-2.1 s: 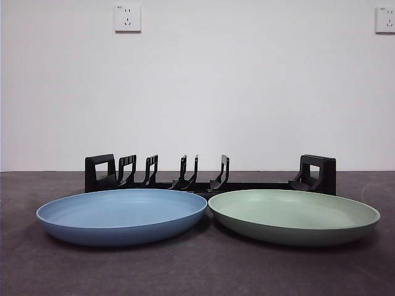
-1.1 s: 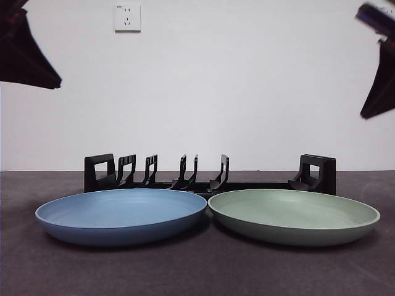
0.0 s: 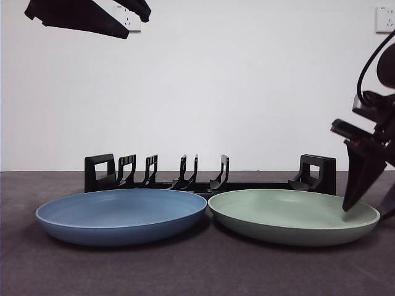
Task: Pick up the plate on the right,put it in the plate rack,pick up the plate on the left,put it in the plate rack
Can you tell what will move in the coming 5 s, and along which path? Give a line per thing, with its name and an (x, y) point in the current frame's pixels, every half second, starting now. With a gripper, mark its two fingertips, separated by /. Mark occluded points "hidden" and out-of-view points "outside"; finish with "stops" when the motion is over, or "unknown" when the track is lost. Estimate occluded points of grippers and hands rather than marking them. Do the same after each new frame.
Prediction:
green plate: (294, 217) (293, 217) (303, 174) (277, 124) (264, 99) (257, 98) (234, 77) (201, 43) (160, 52) (153, 97) (144, 120)
left gripper: (127, 36)/(147, 19) (128, 39)/(147, 25) (157, 31)/(170, 23) (202, 92)/(213, 87) (222, 124)/(232, 119) (230, 122)/(239, 114) (227, 82)/(235, 76) (214, 21)/(221, 19) (162, 7)/(169, 7) (156, 56)/(163, 57) (150, 82)/(157, 84)
right gripper: (345, 210)/(376, 221) (355, 216)/(363, 217) (367, 169)/(374, 171) (344, 118)/(351, 122) (327, 96)/(336, 103) (325, 92)/(335, 100) outside outside outside outside outside

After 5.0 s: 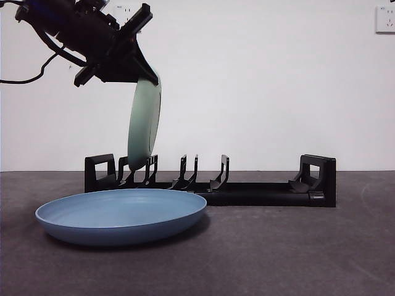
green plate: (144, 120) (138, 136) (143, 138) stops
blue plate: (122, 216) (122, 216) (122, 216) (122, 216) (122, 216) (122, 216) (149, 181) (194, 124) (219, 88) (227, 69) (247, 86)
left gripper: (151, 81)/(157, 83) (148, 97)/(154, 99) (135, 110)/(155, 100) (130, 74)/(154, 62) outside outside outside (192, 8)/(202, 3) (213, 78)/(227, 69) (229, 98)/(241, 92) (246, 86)/(258, 78)
right gripper: outside outside outside (309, 31)/(332, 58) (227, 128)/(264, 156) (198, 206)/(221, 218) (225, 180)/(237, 187) (271, 131)/(279, 136) (297, 95)/(305, 101) (307, 66)/(316, 72) (313, 51)/(336, 63)

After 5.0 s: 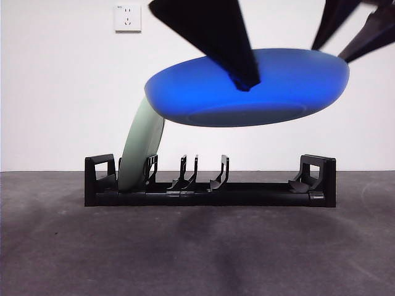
blue plate: (247, 88) (247, 43) (236, 57) (221, 94) (221, 112) (216, 135) (221, 142) stops
left gripper: (245, 89)/(257, 81) (272, 7)/(278, 6) (246, 6)/(253, 6) (227, 47)/(234, 47) (229, 66)/(236, 66) (224, 94)/(234, 92) (223, 112)/(240, 103) (239, 19)/(247, 14) outside outside outside

